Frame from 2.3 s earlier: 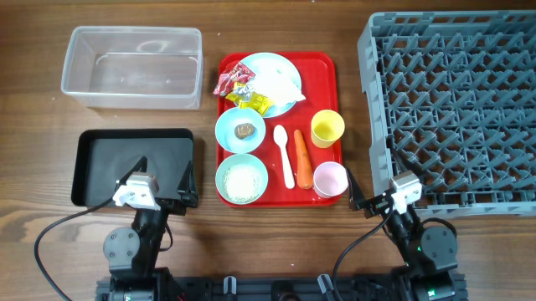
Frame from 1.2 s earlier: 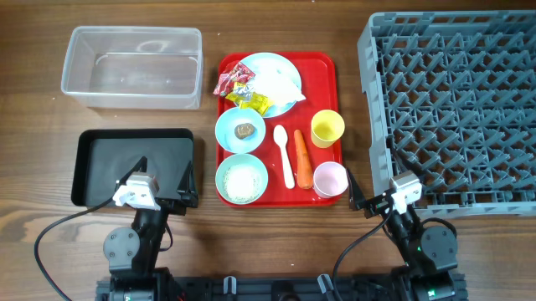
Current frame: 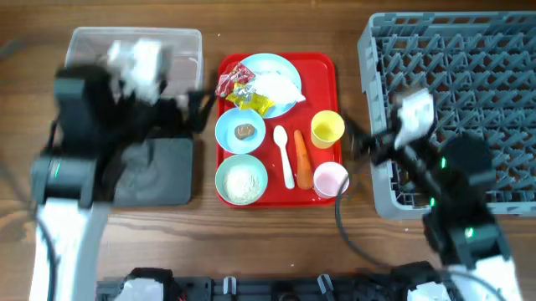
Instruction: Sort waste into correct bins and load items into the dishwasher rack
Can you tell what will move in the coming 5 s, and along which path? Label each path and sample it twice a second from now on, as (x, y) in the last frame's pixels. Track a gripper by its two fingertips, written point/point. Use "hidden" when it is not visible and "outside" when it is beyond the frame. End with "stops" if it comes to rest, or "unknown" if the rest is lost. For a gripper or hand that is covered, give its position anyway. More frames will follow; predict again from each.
yellow cup: (327, 128) (327, 127) (328, 127) (328, 128) (313, 90) (300, 59) (294, 25) (307, 71) (317, 111) (311, 113) (303, 116)
robot's left gripper: (164, 82)/(209, 94) (303, 97)/(328, 113) (319, 113)/(319, 113) (311, 124)/(311, 124) (281, 73)/(281, 73) (280, 56)/(280, 56) (278, 55)/(278, 55) (281, 59)/(281, 59) (283, 64)/(304, 68) (306, 59)/(336, 82) (304, 73)/(329, 92)
robot's right gripper: (346, 114)/(393, 90) (419, 58)/(447, 66) (419, 64)/(446, 74) (418, 65)/(445, 76) (410, 65)/(437, 73) (301, 73)/(308, 57) (296, 70)/(298, 61) (296, 62)/(297, 50) (338, 43)/(342, 29) (378, 68)/(406, 74) (388, 70)/(420, 77)

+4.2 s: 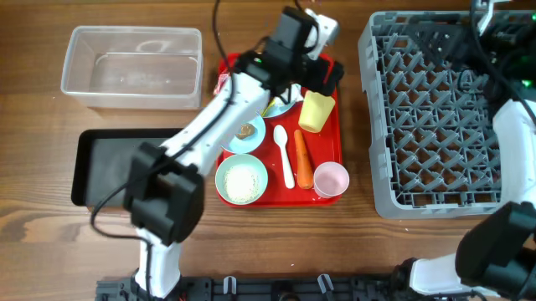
yellow cup: (317, 111) (308, 114) (299, 117) (294, 120) (296, 124) (301, 146) (296, 145) (293, 139) (327, 121) hidden hidden
orange carrot: (303, 161) (298, 163) (293, 165) (289, 166) (288, 166) (290, 167) (283, 172) (279, 174) stops
white plastic spoon: (284, 156) (280, 156) (277, 157) (273, 158) (270, 160) (270, 163) (267, 168) (264, 171) stops
robot's left gripper: (306, 55)/(341, 74) (309, 60)/(339, 83) (298, 91)/(320, 108) (302, 84)/(323, 97) (296, 102)/(315, 110) (305, 127)/(321, 136) (289, 135)/(305, 145) (289, 140)/(303, 158) (303, 134)/(303, 134) (298, 131)/(317, 140) (302, 139)/(327, 133)
robot's right gripper: (405, 30)/(410, 21) (386, 69)/(418, 76) (389, 70)/(422, 77) stops

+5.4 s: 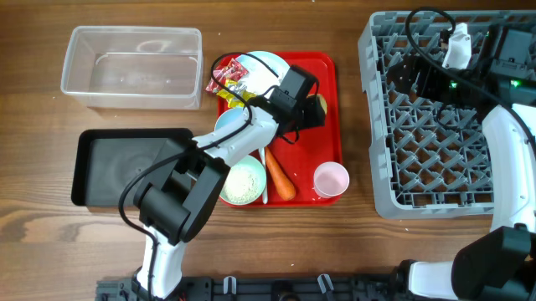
yellow cup: (310, 108) (317, 101) (282, 68) (286, 69) (291, 74) (292, 73) (291, 74) (334, 57) (378, 53) (436, 112) (466, 167)
robot's left gripper: (308, 117)/(323, 114) (327, 102)/(327, 102) (275, 70)/(275, 70) (277, 76)/(277, 76) (284, 79)/(284, 79) (284, 79)/(284, 79) (284, 78)/(284, 79) (284, 78)/(284, 80) (256, 75)/(273, 72) (231, 80)/(256, 75) (218, 86)/(250, 79)
robot's right gripper: (390, 72)/(423, 80) (390, 71)/(423, 79) (354, 72)/(362, 52) (298, 80)/(298, 57) (294, 79)/(293, 65) (294, 86)/(293, 68) (295, 84)/(292, 70) (330, 70)/(327, 56) (376, 58)/(391, 62) (437, 113)/(465, 126) (462, 155)/(490, 172)

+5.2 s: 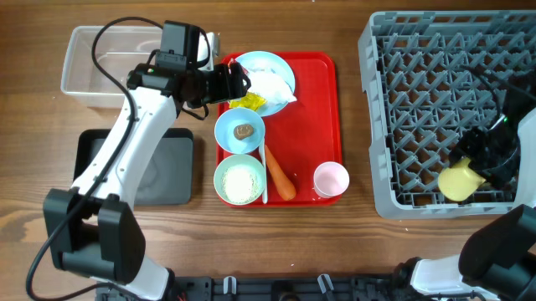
pink cup: (331, 180) (331, 180) (330, 180) (326, 173) (312, 124) (300, 80) (295, 74) (302, 68) (321, 62) (340, 57) (379, 78)
robot's left gripper: (218, 91)/(250, 84) (219, 95)/(250, 88) (267, 119)/(298, 133) (314, 174)/(319, 177) (304, 93)/(304, 93) (296, 75)/(296, 75) (293, 74)/(293, 74) (294, 74)/(294, 74) (294, 74)/(294, 75) (296, 74)/(296, 77) (276, 73)/(295, 71)
robot's right gripper: (454, 167)/(480, 184) (454, 164)/(488, 191) (466, 94)/(511, 120) (444, 80)/(490, 100) (371, 68)/(399, 67) (314, 91)/(317, 71) (295, 95)/(296, 78) (292, 91)/(296, 69) (294, 85)/(297, 70) (329, 71)/(332, 60) (366, 87)/(383, 83)

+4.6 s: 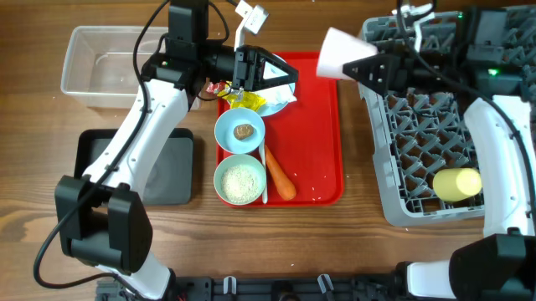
pink cup: (345, 55) (392, 87) (454, 120) (497, 154) (494, 183) (492, 187) stops
light blue bowl: (240, 130) (240, 130) (240, 130) (240, 130) (240, 130) (240, 130) (240, 130) (240, 129) (208, 129) (151, 141) (142, 136)
brown food lump: (244, 131) (244, 131) (244, 131) (244, 131) (244, 131) (244, 131) (244, 131) (244, 131) hidden hidden (153, 167)
light blue plate: (261, 84) (261, 84) (261, 84) (261, 84) (261, 84) (261, 84) (261, 84) (268, 76) (287, 54) stops
crumpled white napkin: (270, 87) (270, 87) (270, 87) (270, 87) (270, 87) (270, 87) (270, 87) (274, 80) (289, 61) stops
yellow foil wrapper: (240, 95) (240, 95) hidden hidden hidden hidden (240, 95) hidden (261, 84) (270, 87) (278, 100)
robot's left gripper: (297, 75)/(296, 78) (253, 83)/(283, 77) (228, 96)/(264, 96) (252, 103)/(289, 115) (250, 103)/(287, 116) (250, 102)/(287, 115) (214, 88)/(255, 87) (262, 128)/(271, 130) (266, 121)/(266, 121) (168, 138)/(168, 138) (122, 122)/(122, 122)
robot's right gripper: (345, 68)/(350, 59) (378, 98)/(400, 96) (474, 115)/(498, 131) (517, 148)/outside (489, 172)/(507, 197) (529, 113)/outside (372, 48)/(414, 55) (370, 54)/(411, 62) stops

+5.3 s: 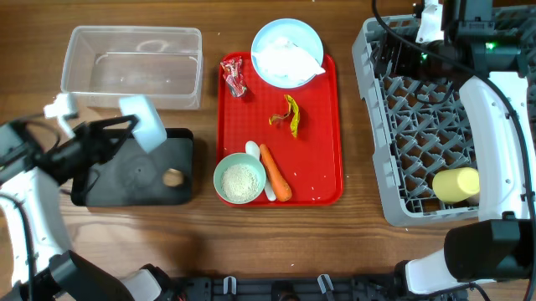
light blue bowl: (143, 123) hidden (322, 145) (315, 140) stops
mint green bowl: (240, 178) (240, 178) (240, 178) (240, 178) (240, 178) (238, 169) (157, 150) (132, 148) (141, 136) (187, 146) (239, 178)
white rice: (240, 181) (240, 181) hidden (240, 181) hidden (238, 175) (152, 161) (128, 182) (133, 178) stops
yellow foil wrapper: (288, 115) (287, 120) (259, 128) (259, 128) (259, 128) hidden (259, 128) stops
robot's left gripper: (137, 118)/(137, 118) (286, 105)/(286, 105) (310, 128)/(335, 145) (229, 126)/(261, 130) (254, 192)/(267, 198) (262, 173)/(262, 173) (167, 133)/(167, 133) (122, 136)/(122, 136) (119, 133)/(119, 132) (237, 139)/(237, 139) (249, 160)/(279, 171)
robot's right gripper: (372, 57)/(414, 65) (372, 60)/(413, 68) (372, 61)/(413, 69) (320, 97)/(355, 99) stops

